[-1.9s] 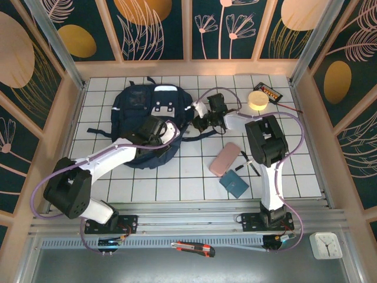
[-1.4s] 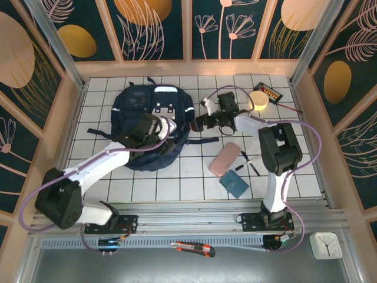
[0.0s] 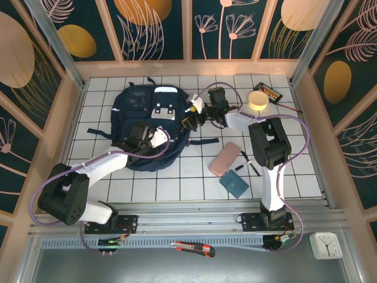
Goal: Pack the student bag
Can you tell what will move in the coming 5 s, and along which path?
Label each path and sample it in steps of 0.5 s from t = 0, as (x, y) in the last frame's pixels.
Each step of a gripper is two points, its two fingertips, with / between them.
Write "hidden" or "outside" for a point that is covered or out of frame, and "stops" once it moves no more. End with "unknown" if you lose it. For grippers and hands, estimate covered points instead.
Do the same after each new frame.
left gripper: (157, 149)/(151, 154) (162, 150)/(156, 156) (165, 148)/(159, 155) (158, 147)/(152, 153) (154, 143)/(148, 149) (152, 140)/(147, 145) (151, 139)/(147, 144) (152, 139)/(147, 144) (155, 136)/(150, 141) (156, 137)/(152, 143) (157, 139)/(152, 144)
right gripper: (182, 122)/(190, 110) (184, 121)/(192, 109) (186, 123)/(194, 110) (185, 118)/(190, 112) (180, 123)/(183, 121) (176, 129)/(178, 126) (176, 124)/(179, 121) (178, 125)/(180, 123) (182, 125)/(184, 123) (181, 127)/(183, 124) (181, 129)/(184, 123)

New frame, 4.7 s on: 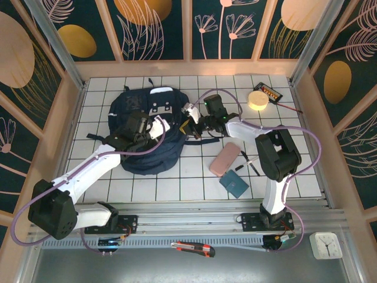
navy blue backpack: (148, 129) (149, 129) (149, 129) (149, 129) (149, 130) (151, 130) (154, 130) (155, 129) (154, 128) (155, 127) (157, 125)
left gripper: (157, 139)/(152, 144) (157, 139)/(152, 144) (157, 140)/(153, 145) (157, 140)/(153, 145) (158, 141)/(153, 146) (159, 141)/(155, 146) (162, 140)/(158, 145) (164, 139)/(159, 145) (164, 138)/(159, 144) (166, 134)/(161, 139) (171, 130)/(166, 135)
right gripper: (180, 129)/(182, 126) (181, 130)/(186, 121) (183, 131)/(190, 116) (181, 129)/(185, 120) (180, 128)/(182, 123) (182, 129)/(184, 126) (184, 133)/(186, 130) (182, 137)/(184, 134) (178, 140)/(179, 137) (176, 138)/(177, 135) (178, 133)/(180, 131)

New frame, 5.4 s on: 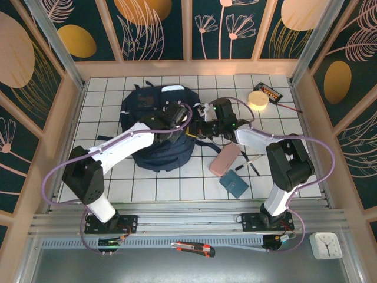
right gripper: (186, 133)/(187, 131) (184, 140)/(186, 137) (194, 141)/(200, 133) (198, 140)/(206, 129) (192, 137)/(198, 126) (193, 134)/(198, 124) (197, 131)/(200, 124) (196, 130)/(199, 124) (192, 130)/(194, 126) (193, 131)/(195, 126) (195, 132)/(198, 125)

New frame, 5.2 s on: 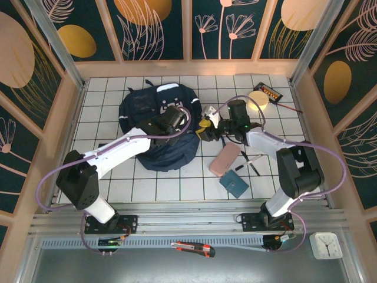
right gripper: (196, 132)/(200, 124) (189, 135)/(193, 126) (186, 138)/(190, 129) (184, 137)/(186, 133) (187, 136)/(189, 133) (192, 135)/(194, 132) (191, 133)/(193, 130) (189, 139)/(191, 137) (188, 141)/(192, 132) (185, 139)/(190, 132) (187, 136)/(189, 134)

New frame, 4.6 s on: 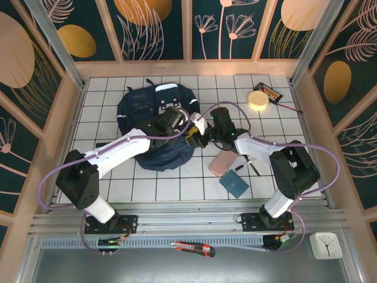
navy blue backpack: (158, 125) (158, 125) (159, 124) (162, 124) (167, 123) stops
left gripper: (176, 138)/(171, 143) (176, 137)/(172, 142) (178, 133)/(173, 138) (182, 127)/(177, 132) (189, 117)/(184, 122) (188, 117)/(183, 122) (187, 118)/(183, 123) (186, 119)/(182, 124) (185, 121)/(180, 126) (182, 123)/(178, 127) (179, 123)/(174, 128)
right gripper: (185, 138)/(189, 132) (187, 136)/(189, 134) (182, 138)/(184, 136) (173, 144)/(174, 141) (168, 146)/(169, 143) (179, 134)/(181, 130) (191, 122)/(192, 117) (199, 114)/(200, 108) (198, 118)/(196, 106) (206, 124)/(197, 108) (238, 140)/(216, 125)

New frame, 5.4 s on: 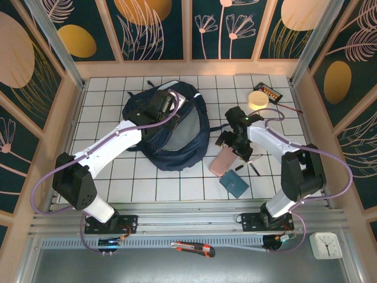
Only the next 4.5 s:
pink pencil case: (225, 159) (225, 160) (225, 156) (232, 135) (235, 113) (230, 104) (207, 109) (183, 115) (176, 120) (176, 120)
left gripper: (176, 124)/(171, 129) (176, 124)/(171, 129) (176, 124)/(171, 129) (176, 123)/(171, 128) (175, 123)/(170, 128) (174, 124)/(169, 129) (173, 121)/(169, 125) stops
right gripper: (242, 159)/(217, 147) (239, 160)/(218, 149) (237, 157)/(218, 146) (244, 138)/(227, 124) (247, 115)/(233, 101) (241, 105)/(229, 93) (217, 112)/(209, 97) (191, 120)/(189, 103) (235, 132)/(213, 118) (249, 180)/(222, 176)

